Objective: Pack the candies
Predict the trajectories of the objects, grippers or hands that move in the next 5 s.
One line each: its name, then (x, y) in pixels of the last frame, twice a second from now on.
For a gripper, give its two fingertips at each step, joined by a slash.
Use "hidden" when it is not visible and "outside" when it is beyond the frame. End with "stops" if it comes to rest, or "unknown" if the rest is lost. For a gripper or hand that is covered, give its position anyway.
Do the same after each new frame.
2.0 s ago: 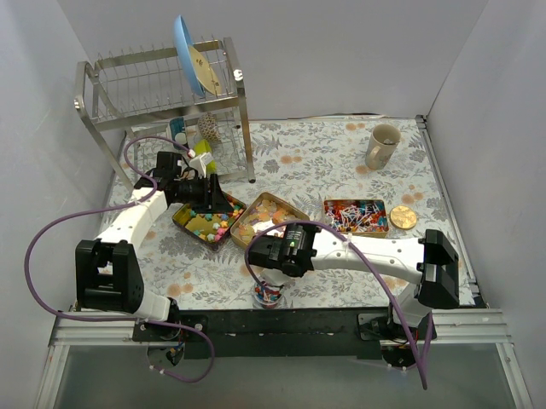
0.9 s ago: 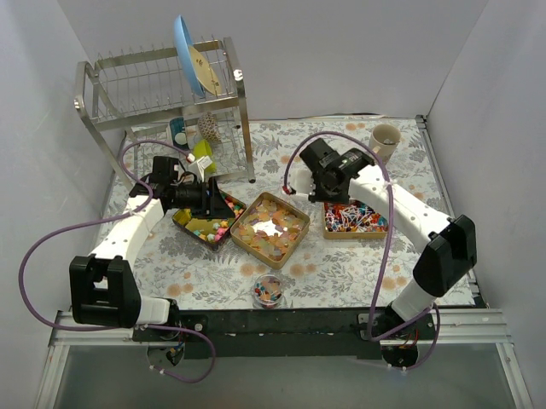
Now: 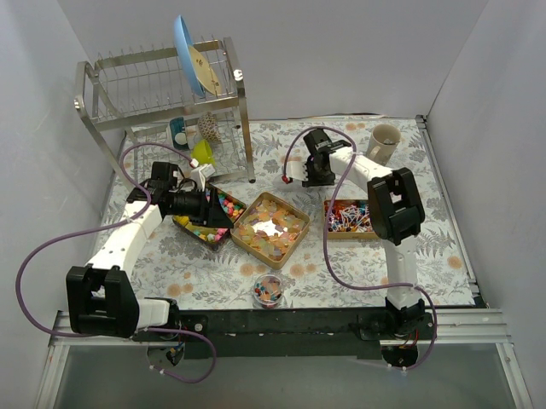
robot's left gripper: (225, 224)/(234, 225) (224, 219)/(240, 221) (232, 185)/(248, 178) (223, 176)/(229, 147) (225, 175)/(225, 143) (222, 173)/(222, 143) (219, 194)/(226, 184) (211, 219)/(226, 219) (211, 211)/(228, 213) (208, 206)/(226, 208) (204, 202)/(224, 204)
robot's right gripper: (326, 183)/(325, 176) (328, 183)/(330, 162) (330, 172)/(339, 150) (332, 183)/(343, 163) (328, 181)/(339, 161) (322, 174)/(332, 154) (326, 191)/(341, 168) (387, 203)/(410, 187) (408, 231)/(422, 210) (406, 224)/(414, 201) (402, 233)/(407, 209)

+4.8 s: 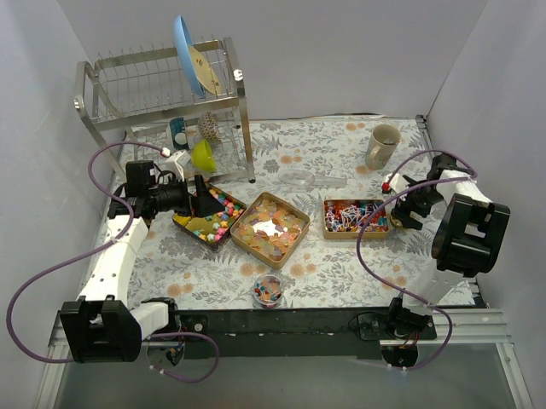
round gold lid: (403, 217) (403, 217) (401, 214) (401, 212) (400, 209) (399, 209) (400, 205) (335, 217) (292, 259) (272, 283) (270, 284)
robot's left gripper: (206, 205)/(225, 207) (203, 201)/(223, 203) (203, 201)/(223, 203) (204, 201)/(224, 203) (204, 201)/(224, 203) (205, 202)/(225, 204) (210, 212)/(227, 213) (210, 206)/(227, 208) (191, 188)/(212, 182) (181, 181)/(203, 176) (180, 183)/(201, 177)
robot's right gripper: (405, 226)/(411, 203) (401, 230)/(407, 207) (402, 223)/(409, 201) (401, 223)/(410, 203) (397, 222)/(406, 202) (396, 221)/(404, 203) (398, 217)/(408, 198) (332, 230)/(328, 203) (289, 276)/(273, 252) (283, 294)/(263, 274) (279, 292)/(260, 271)

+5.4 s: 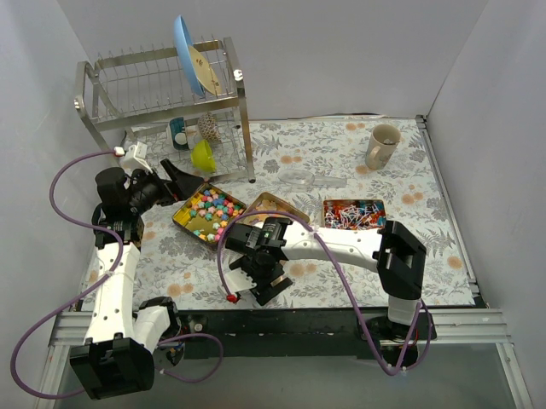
round gold lid: (270, 283) (268, 283) (271, 284) (295, 274) (317, 263) (318, 264) (319, 264) (320, 264) (324, 263) (327, 262) (330, 261)
robot's left gripper: (182, 183)/(202, 178) (183, 185)/(203, 179) (185, 185)/(204, 179) (191, 190)/(209, 190) (241, 224)/(256, 237) (277, 265)/(285, 295) (296, 273)/(304, 305) (304, 276)/(311, 307) (308, 275)/(314, 306) (302, 252)/(316, 279) (316, 254)/(327, 283)
robot's right gripper: (277, 291)/(258, 269) (274, 293)/(255, 272) (280, 293)/(261, 272) (296, 293)/(278, 270) (322, 273)/(313, 247) (329, 276)/(324, 246) (340, 243)/(354, 217) (340, 236)/(355, 212) (338, 243)/(348, 220) stops

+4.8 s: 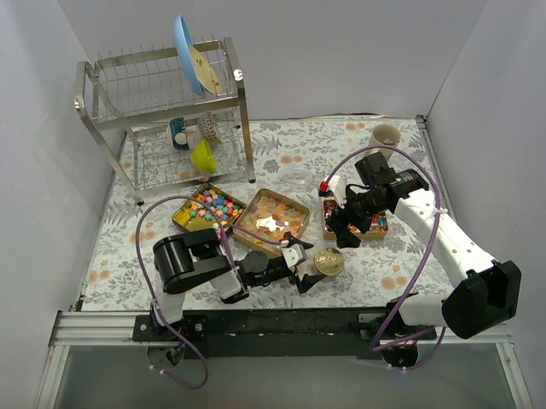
robot's left gripper: (312, 249)/(325, 278) (312, 259)/(323, 287) (321, 254)/(333, 281) (321, 262)/(328, 281) stops
robot's right gripper: (338, 245)/(347, 221) (338, 245)/(347, 221) (340, 254)/(341, 243) (328, 262)/(328, 262) (322, 259)/(322, 259) (320, 256)/(320, 256) (322, 255)/(322, 255) (336, 263)/(336, 235) (331, 272)/(321, 244) (333, 278)/(319, 252) (334, 278)/(321, 254)

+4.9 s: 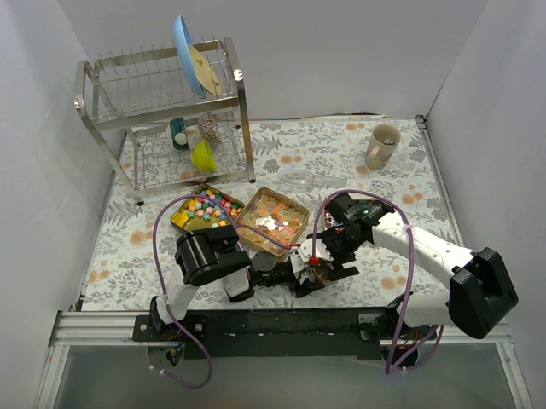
robot's right gripper: (334, 278)/(320, 253) (330, 279)/(323, 254) (328, 279)/(326, 253) (335, 281)/(335, 252) (345, 270)/(346, 248) (327, 269)/(324, 248) (327, 276)/(321, 257) (318, 270)/(315, 255) (335, 262)/(329, 232) (342, 269)/(323, 245) (337, 273)/(317, 251)

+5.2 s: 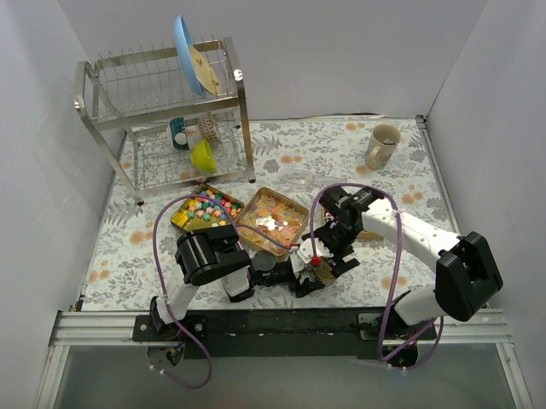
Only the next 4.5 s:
robot's right gripper: (336, 274)/(317, 252) (338, 276)/(317, 253) (335, 277)/(318, 255) (328, 279)/(322, 253) (319, 272)/(321, 251) (326, 262)/(322, 230) (337, 275)/(318, 249) (336, 278)/(317, 254) (332, 279)/(320, 254) (326, 278)/(325, 252)

